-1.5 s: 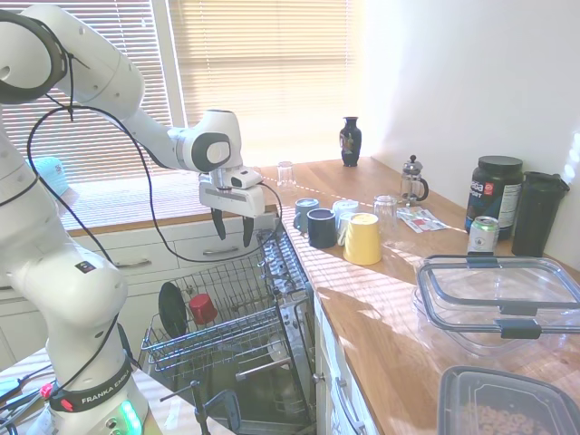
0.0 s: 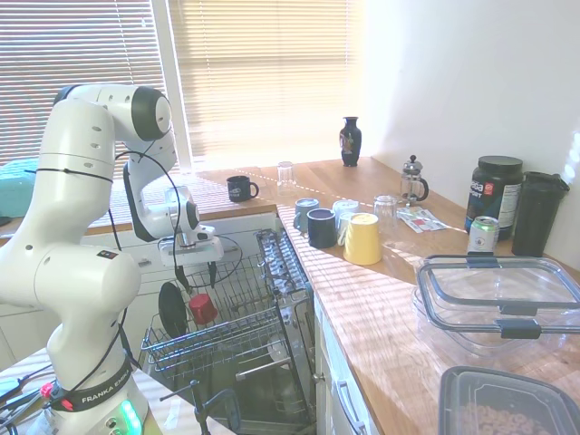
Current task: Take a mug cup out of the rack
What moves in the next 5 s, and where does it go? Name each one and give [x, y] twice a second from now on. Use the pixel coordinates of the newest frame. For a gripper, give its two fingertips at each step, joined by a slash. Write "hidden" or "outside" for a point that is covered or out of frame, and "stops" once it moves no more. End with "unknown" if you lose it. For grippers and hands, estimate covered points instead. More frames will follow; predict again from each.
red mug: [202, 309] [202, 309] [202, 309] [202, 309] [203, 309] [204, 308] [205, 306] [205, 295] [213, 262] [233, 217] [264, 217]
gripper: [213, 284]/[190, 286] [211, 300]/[188, 305] [215, 310]/[193, 316] [214, 311]/[192, 316] [214, 315]/[196, 320] [208, 316]/[201, 318] [205, 316]/[204, 316] [203, 306]/[203, 306] [211, 275]/[211, 275] [230, 228]/[230, 228] [259, 227]/[259, 227]

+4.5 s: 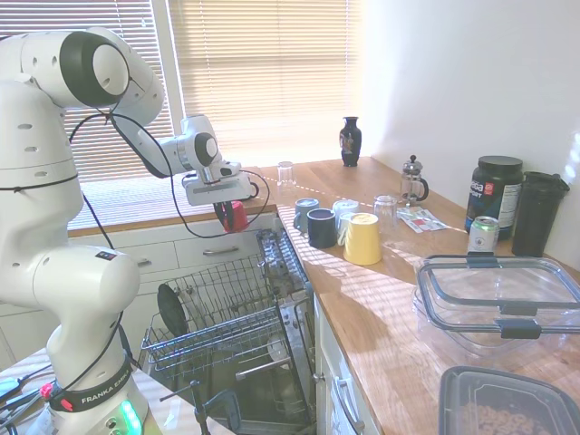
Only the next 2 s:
red mug: [233, 217] [264, 217] [286, 220] [295, 217] [301, 219]
gripper: [230, 228]/[230, 228] [259, 227]/[259, 227] [281, 230]/[281, 230] [291, 225]/[291, 225] [295, 226]/[295, 226]

